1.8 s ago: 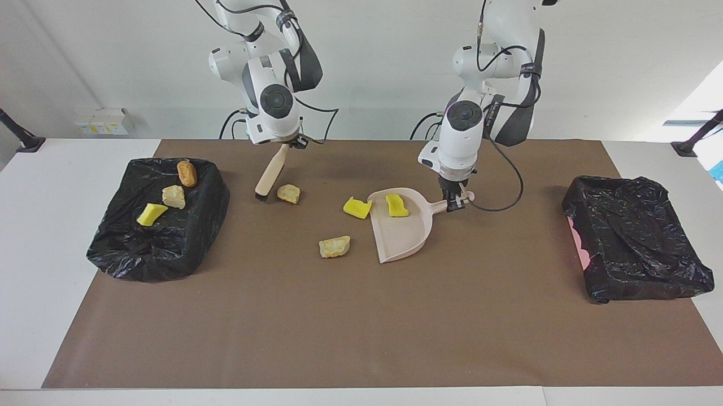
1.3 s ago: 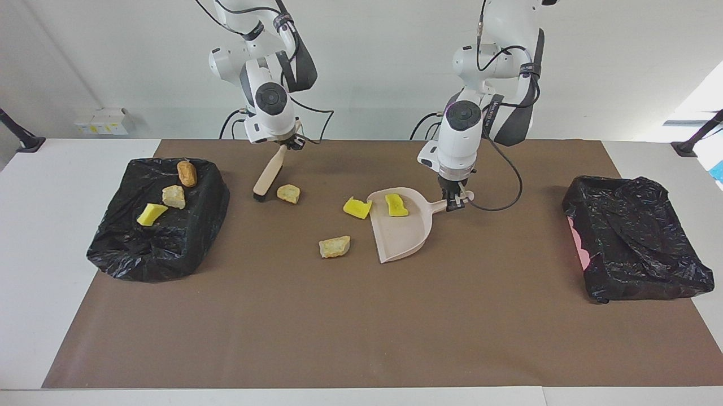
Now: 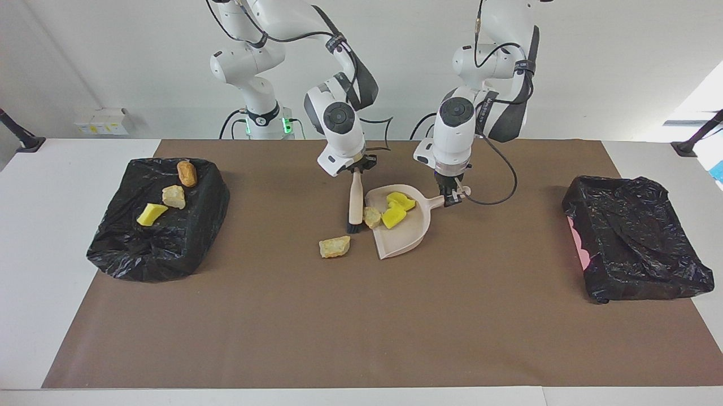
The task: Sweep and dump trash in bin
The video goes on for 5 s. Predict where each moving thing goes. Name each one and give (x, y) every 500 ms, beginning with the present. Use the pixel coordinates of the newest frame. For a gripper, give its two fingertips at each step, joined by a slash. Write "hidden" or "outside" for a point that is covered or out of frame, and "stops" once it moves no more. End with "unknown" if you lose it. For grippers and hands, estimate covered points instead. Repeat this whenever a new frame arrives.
beige hand brush with black bristles: (356, 203) (359, 204) (319, 225) (312, 236) (359, 226) (369, 221) (345, 225) (335, 221) (356, 200) (381, 181) (389, 179)
pale pink dustpan: (402, 219) (403, 221) (403, 224) (403, 227) (403, 227) (405, 227) (414, 227) (439, 222) (505, 208) (579, 195) (642, 197)
yellow sponge piece: (393, 217) (403, 225) (405, 228) (406, 230) (411, 232) (419, 235) (427, 236) (452, 233) (520, 219) (598, 205) (663, 206)
yellow sponge piece: (401, 202) (401, 205) (400, 208) (400, 210) (403, 210) (413, 211) (423, 212) (449, 208) (513, 194) (585, 180) (646, 181)
small tan bread chunk: (373, 217) (384, 224) (385, 228) (387, 231) (392, 229) (400, 228) (408, 228) (432, 222) (495, 207) (568, 194) (625, 197)
oblong tan bread chunk: (334, 246) (334, 246) (334, 246) (347, 239) (377, 222) (391, 213) (400, 212) (424, 207) (485, 192) (554, 180) (610, 182)
robot's left gripper: (444, 198)/(448, 206) (444, 198)/(448, 206) (443, 198)/(448, 206) (443, 199)/(448, 206) (443, 199)/(448, 206) (445, 200)/(450, 207) (457, 203)/(462, 211) (502, 201)/(506, 210) (580, 179)/(586, 188) (669, 151)/(681, 158) outside
robot's right gripper: (366, 171)/(373, 170) (342, 175)/(350, 175) (289, 202)/(298, 202) (302, 212)/(310, 210) (347, 193)/(353, 190) (349, 195)/(356, 192) (320, 199)/(328, 197) (323, 185)/(331, 184) (356, 164)/(363, 163) (379, 149)/(386, 149) (384, 156)/(396, 155)

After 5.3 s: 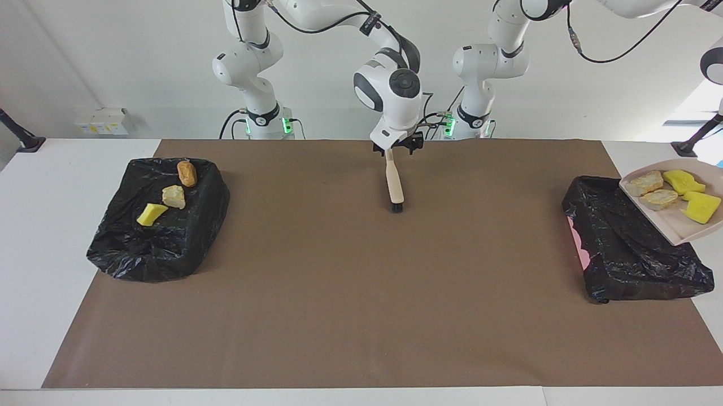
pale pink dustpan: (680, 198) (687, 194) (692, 193) (695, 191) (637, 197) (568, 213) (517, 235) (441, 268) (422, 278) (408, 288) (400, 288)
yellow sponge piece: (702, 206) (687, 205) (668, 215) (658, 225) stops
yellow sponge piece: (682, 182) (677, 179) (659, 188) (639, 198) hidden hidden (631, 202) stops
small tan bread chunk: (659, 198) (627, 211) (638, 223) stops
oblong tan bread chunk: (644, 183) (619, 190) (597, 193) (595, 193) hidden hidden (595, 193) stops
robot's left gripper: outside outside outside outside (697, 132)/(710, 140) (586, 166)/(598, 172) (508, 191)/(520, 194) (437, 216)/(448, 217) (410, 231)/(421, 231) (393, 239)/(404, 239) (390, 241)/(412, 241)
robot's right gripper: (384, 154)/(409, 152) (375, 149)/(406, 147) (339, 148)/(373, 144) (270, 159)/(308, 154) (201, 164)/(242, 165) (157, 169)/(197, 174) (129, 160)/(168, 166) (139, 143)/(178, 148) (148, 142)/(186, 146) (144, 137)/(185, 139) (141, 135)/(183, 136)

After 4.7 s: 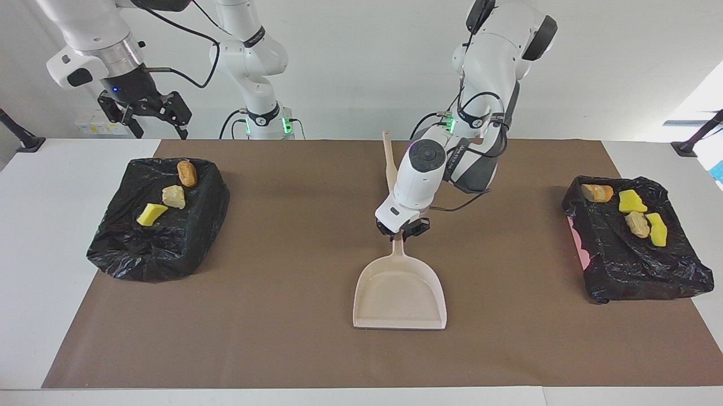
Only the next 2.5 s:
robot's left gripper: (392, 240)/(402, 240) (391, 239)/(423, 239) (453, 210)/(490, 210) (514, 158)/(556, 160) (540, 140)/(583, 142) (548, 135)/(591, 137)

